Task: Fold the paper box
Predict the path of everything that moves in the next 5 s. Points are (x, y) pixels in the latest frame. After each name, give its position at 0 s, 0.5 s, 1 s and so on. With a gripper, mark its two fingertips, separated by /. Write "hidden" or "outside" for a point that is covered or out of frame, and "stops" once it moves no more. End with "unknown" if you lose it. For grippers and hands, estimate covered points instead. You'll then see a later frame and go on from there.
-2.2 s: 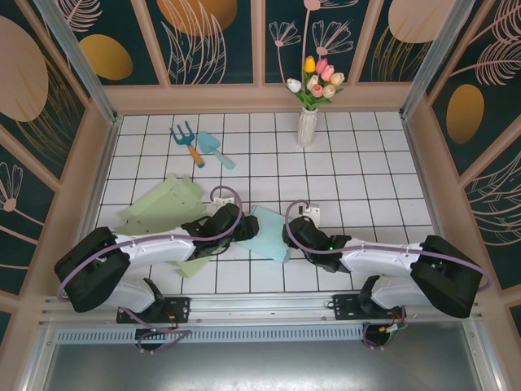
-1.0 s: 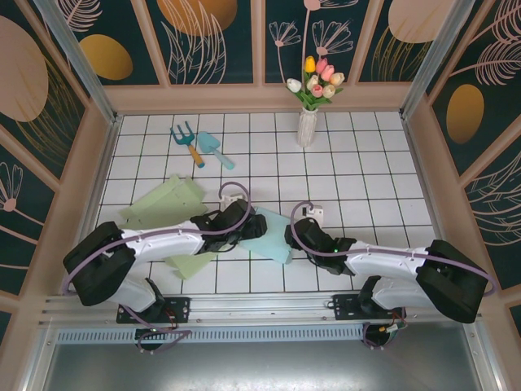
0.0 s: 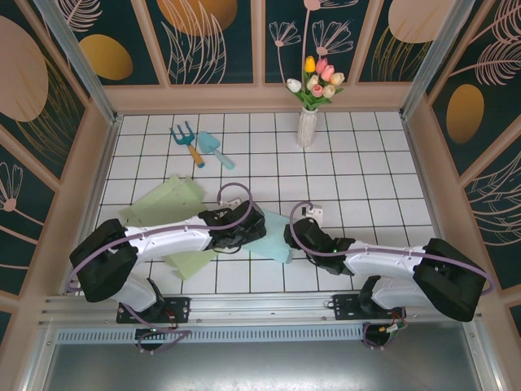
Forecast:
robot's right gripper: (290, 227)/(302, 229) (290, 228)/(302, 229) (292, 225)/(303, 226) (292, 222)/(303, 223) (293, 223)/(304, 224) (296, 235)/(307, 237) (295, 246)/(305, 248) (288, 251)/(297, 252) stops

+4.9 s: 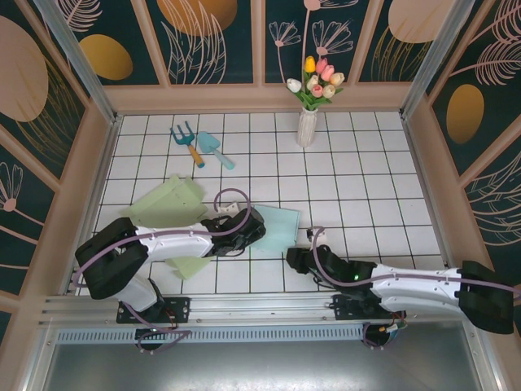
light blue paper box: (273, 228) (278, 224) (282, 221) stops
robot's left gripper: (245, 236)/(258, 228) (250, 232)/(263, 224) (254, 230)/(267, 222) stops
robot's right gripper: (289, 250)/(296, 250) (291, 250)/(298, 250) (290, 249)/(298, 248) (296, 239)/(306, 239) (301, 234)/(311, 235) (296, 239)/(305, 240) (296, 240)/(305, 240) (299, 239)/(306, 239) stops

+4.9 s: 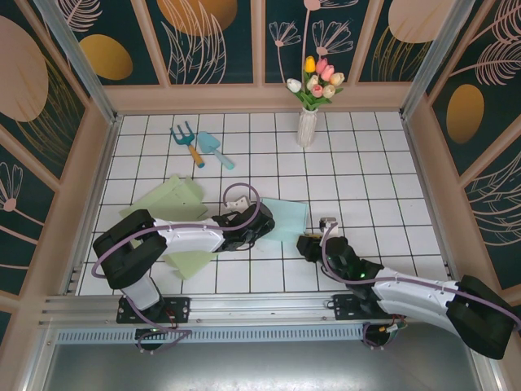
light blue paper box: (282, 220) (283, 219) (284, 219) (284, 220) (284, 220) (284, 219) (284, 217) (283, 215) (282, 213) (280, 211) (278, 209)
robot's right gripper: (299, 236)/(306, 236) (300, 234)/(307, 234) (301, 238)/(309, 239) (300, 239)/(307, 240) (298, 239)/(306, 240) (298, 238)/(305, 238) (300, 235)/(307, 235) (300, 233)/(307, 233) (301, 226)/(309, 227) (298, 217)/(306, 218) (296, 219)/(304, 220)

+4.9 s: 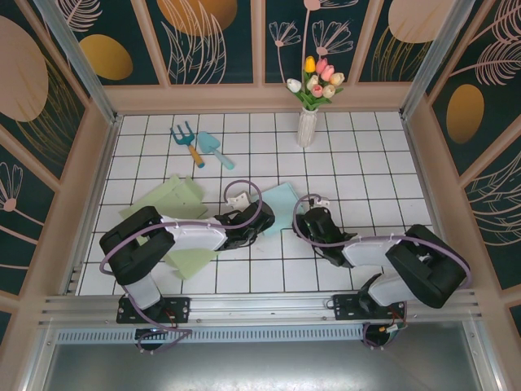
light blue paper box: (278, 209) (279, 210) (279, 210) (275, 213) (274, 209) (275, 213) (275, 218) stops
robot's left gripper: (255, 223)/(267, 216) (254, 223)/(267, 216) (253, 221)/(266, 215) (243, 216)/(263, 216) (242, 205)/(262, 207) (240, 213)/(260, 211) (238, 217)/(258, 214) (235, 217)/(258, 212) (247, 228)/(265, 218) (249, 233)/(264, 222) (248, 233)/(262, 223)
robot's right gripper: (297, 218)/(305, 219) (292, 223)/(302, 224) (303, 219)/(313, 221) (300, 216)/(312, 217) (296, 213)/(308, 214) (291, 205)/(305, 205) (285, 203)/(297, 203) (292, 218)/(302, 221) (290, 217)/(300, 219) stops

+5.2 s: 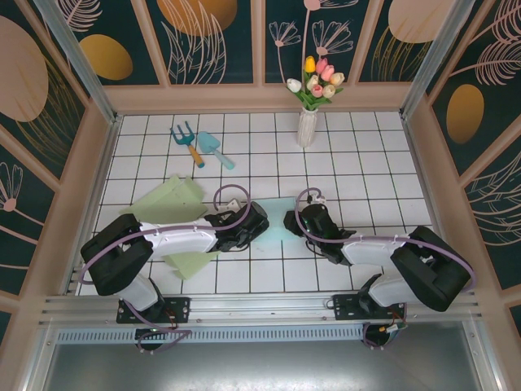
robot's right gripper: (289, 215)/(299, 218) (289, 216)/(300, 219) (290, 217)/(300, 219) (291, 216)/(301, 219) (292, 220)/(302, 222) (290, 224)/(302, 225) (295, 233)/(306, 234) (290, 234)/(299, 235) stops

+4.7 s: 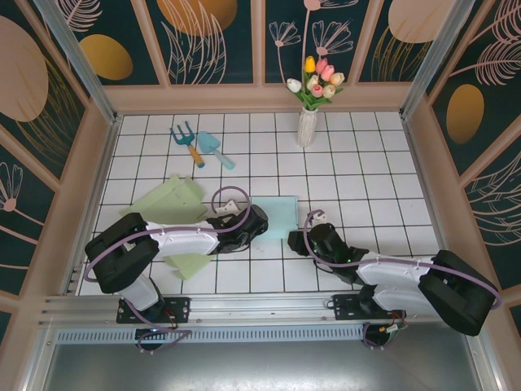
robot's right gripper: (291, 234)/(299, 234) (292, 233)/(300, 233) (291, 234)/(299, 234) (291, 233)/(299, 233) (293, 232)/(301, 231) (293, 230)/(302, 229) (298, 231)/(301, 231) (299, 224)/(301, 224) (295, 221)/(304, 222) (292, 226)/(304, 226) (286, 224)/(297, 224)

